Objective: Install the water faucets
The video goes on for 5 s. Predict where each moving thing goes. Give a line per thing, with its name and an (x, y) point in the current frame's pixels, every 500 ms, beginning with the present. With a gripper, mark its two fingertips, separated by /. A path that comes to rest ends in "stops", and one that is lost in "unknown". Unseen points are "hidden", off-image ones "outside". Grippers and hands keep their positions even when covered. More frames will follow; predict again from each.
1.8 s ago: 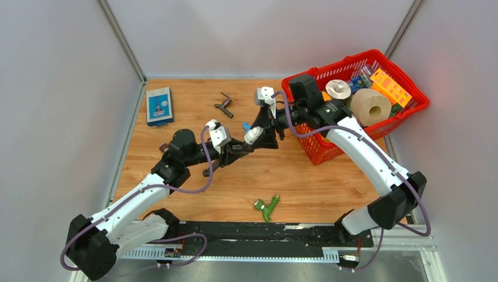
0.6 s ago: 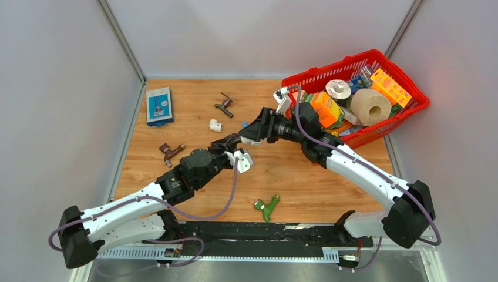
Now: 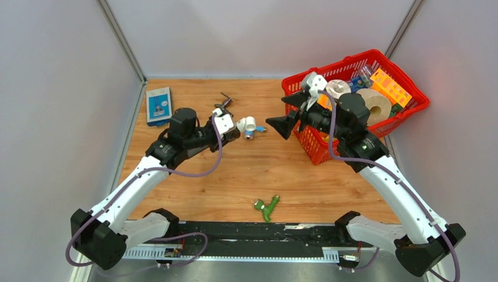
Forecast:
dark long-spout faucet: (213, 140) (214, 146) (215, 149) (214, 153) (211, 154) (213, 154) (215, 154) (218, 162) (218, 164) (211, 162) (203, 159)
white elbow pipe fitting: (247, 125) (249, 135) (248, 137) (249, 139) (244, 137) (248, 138) (253, 138) (257, 153) (256, 157) (250, 157) (243, 156)
robot's left gripper: (232, 131)/(235, 137) (236, 142)/(237, 148) (237, 145)/(237, 152) (239, 147)/(239, 154) (230, 149)/(232, 156) (224, 150)/(226, 157) (232, 145)/(234, 153) (243, 161)/(242, 168) (243, 162)/(242, 169) (236, 159)/(237, 166) (223, 149)/(225, 155)
robot's right gripper: (267, 119)/(282, 99) (264, 150)/(266, 121) (252, 151)/(248, 126) (248, 147)/(246, 133) (240, 143)/(244, 136) (236, 143)/(244, 138) (264, 140)/(274, 113) (260, 164)/(256, 138) (258, 168)/(253, 148) (250, 163)/(249, 152) (236, 156)/(240, 152)

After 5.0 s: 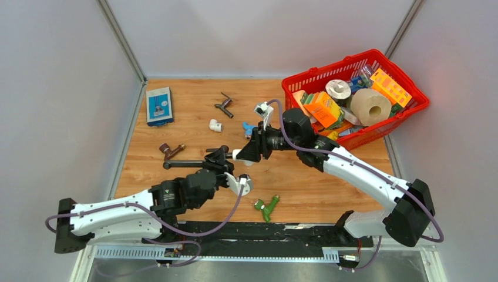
dark long-spout faucet: (203, 160) (200, 155) (204, 158) (213, 165) (216, 164) (205, 152) (200, 143) (199, 136) (207, 146) (210, 151) (210, 152)
white elbow pipe fitting: (243, 157) (238, 146) (241, 149) (249, 160) (252, 160) (242, 142) (238, 130) (234, 119) (244, 132) (247, 141) (248, 142)
robot's left gripper: (224, 149)/(225, 156) (220, 141)/(223, 147) (230, 157)/(231, 164) (238, 167)/(237, 173) (239, 167)/(238, 173) (227, 144)/(229, 151) (218, 129)/(220, 135) (213, 127)/(216, 133) (233, 141)/(233, 148) (234, 150)/(234, 157) (235, 152)/(234, 158)
robot's right gripper: (237, 156)/(240, 152) (237, 143)/(246, 130) (262, 159)/(266, 132) (259, 174)/(256, 150) (250, 170)/(247, 156) (237, 149)/(240, 137) (229, 131)/(235, 128) (246, 120)/(257, 107) (261, 146)/(266, 120) (253, 155)/(251, 129) (245, 152)/(243, 134)

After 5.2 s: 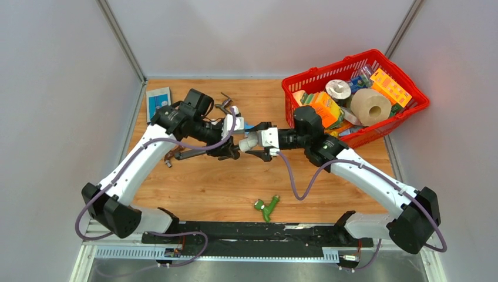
dark long-spout faucet: (209, 152) (205, 151) (199, 146) (203, 143) (212, 150) (212, 153) (206, 153) (199, 157) (198, 149) (201, 145) (209, 153)
white elbow pipe fitting: (248, 143) (242, 137) (234, 131) (239, 131) (251, 142) (250, 146) (244, 143) (236, 144) (234, 134) (238, 132) (250, 146)
robot's left gripper: (234, 150)/(234, 157) (222, 136)/(224, 142) (219, 130)/(221, 136) (219, 132)/(221, 139) (237, 147)/(237, 153) (236, 152)/(236, 158) (224, 144)/(226, 152) (218, 142)/(218, 147) (211, 132)/(214, 139) (229, 143)/(230, 150) (236, 152)/(236, 159)
robot's right gripper: (245, 151)/(243, 134) (233, 140)/(237, 131) (233, 132)/(238, 126) (253, 127)/(263, 102) (254, 158)/(253, 133) (246, 154)/(244, 141) (234, 146)/(236, 136) (228, 141)/(231, 140) (242, 128)/(250, 113) (253, 152)/(256, 126) (249, 163)/(246, 138)

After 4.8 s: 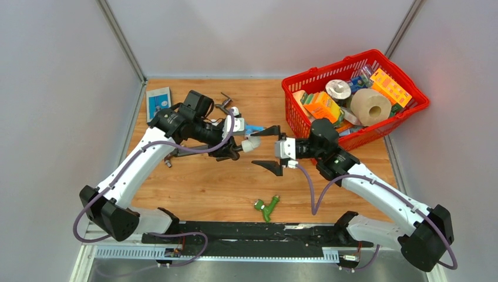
dark long-spout faucet: (209, 152) (209, 155) (205, 153) (205, 153) (209, 154) (209, 155) (203, 156) (200, 154) (198, 145) (211, 155) (212, 154)
white elbow pipe fitting: (251, 144) (250, 150) (244, 147) (243, 143) (250, 150) (250, 152) (242, 147) (238, 143) (234, 134) (249, 147) (249, 144)
robot's left gripper: (236, 150)/(236, 156) (235, 155)/(234, 162) (226, 150)/(227, 158) (227, 147)/(229, 154) (238, 153)/(238, 159) (237, 155)/(237, 161) (226, 146)/(228, 153) (221, 140)/(223, 146) (218, 138)/(221, 145) (236, 150)/(237, 157) (234, 147)/(235, 154)
robot's right gripper: (251, 161)/(250, 136) (245, 158)/(243, 143) (233, 150)/(233, 143) (248, 160)/(248, 133) (249, 161)/(247, 137) (247, 161)/(245, 146) (236, 157)/(238, 148) (233, 151)/(235, 145) (255, 145)/(260, 118) (250, 159)/(248, 136) (242, 151)/(242, 140)

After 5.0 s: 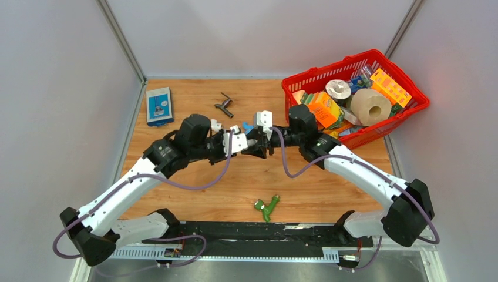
dark long-spout faucet: (212, 153) (203, 160) (200, 150) (211, 153) (215, 158) (207, 157) (200, 159) (201, 158) (210, 156) (215, 155) (209, 155)
white elbow pipe fitting: (249, 144) (241, 153) (237, 139) (249, 146) (253, 154) (244, 148) (236, 148) (239, 147) (249, 147) (254, 148) (247, 147)
robot's left gripper: (233, 147)/(234, 154) (224, 148)/(225, 154) (220, 135)/(223, 142) (236, 142)/(237, 149) (242, 154)/(242, 161) (230, 145)/(232, 153) (220, 148)/(222, 154) (218, 141)/(220, 147) (235, 145)/(237, 153) (243, 154)/(243, 161) (234, 145)/(235, 152)
robot's right gripper: (241, 151)/(242, 141) (234, 152)/(236, 151) (241, 129)/(247, 120) (260, 146)/(263, 120) (250, 165)/(246, 145) (237, 150)/(237, 140) (227, 150)/(230, 148) (236, 126)/(240, 118) (259, 144)/(262, 118) (252, 164)/(250, 144) (241, 153)/(241, 143)

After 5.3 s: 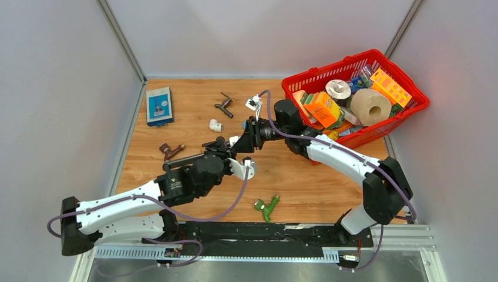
dark long-spout faucet: (202, 156) (201, 154) (206, 156) (212, 158) (213, 156) (209, 161) (204, 156) (211, 154) (216, 156) (213, 157) (211, 157)
white elbow pipe fitting: (238, 142) (237, 140) (243, 145) (250, 150) (250, 146) (245, 148) (239, 142) (248, 144) (255, 150) (251, 150) (248, 148)
robot's left gripper: (223, 141)/(225, 147) (223, 138)/(225, 145) (223, 151)/(225, 157) (237, 156)/(237, 162) (236, 156)/(236, 163) (230, 152)/(230, 158) (227, 145)/(229, 151) (236, 152)/(237, 159) (244, 157)/(243, 163) (234, 151)/(235, 158) (231, 145)/(232, 150)
robot's right gripper: (230, 150)/(233, 147) (231, 138)/(235, 133) (255, 145)/(257, 123) (252, 164)/(249, 145) (245, 159)/(244, 148) (239, 153)/(239, 152) (243, 132)/(247, 121) (259, 150)/(261, 126) (253, 160)/(251, 147) (243, 155)/(244, 148) (240, 149)/(240, 147)

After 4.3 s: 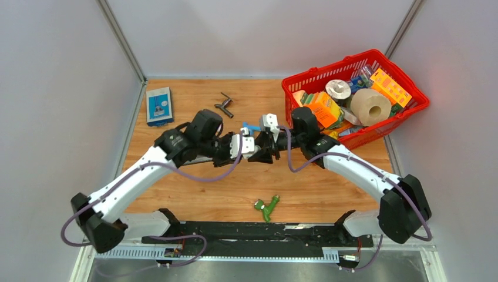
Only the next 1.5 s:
white elbow pipe fitting: (252, 151) (249, 149) (246, 147) (244, 145)
robot's left gripper: (238, 155)/(239, 162) (232, 146)/(232, 151) (231, 143)/(233, 149) (230, 149)/(232, 156)
robot's right gripper: (248, 158)/(247, 150) (240, 150)/(241, 149) (242, 139)/(244, 131) (260, 151)/(263, 124)

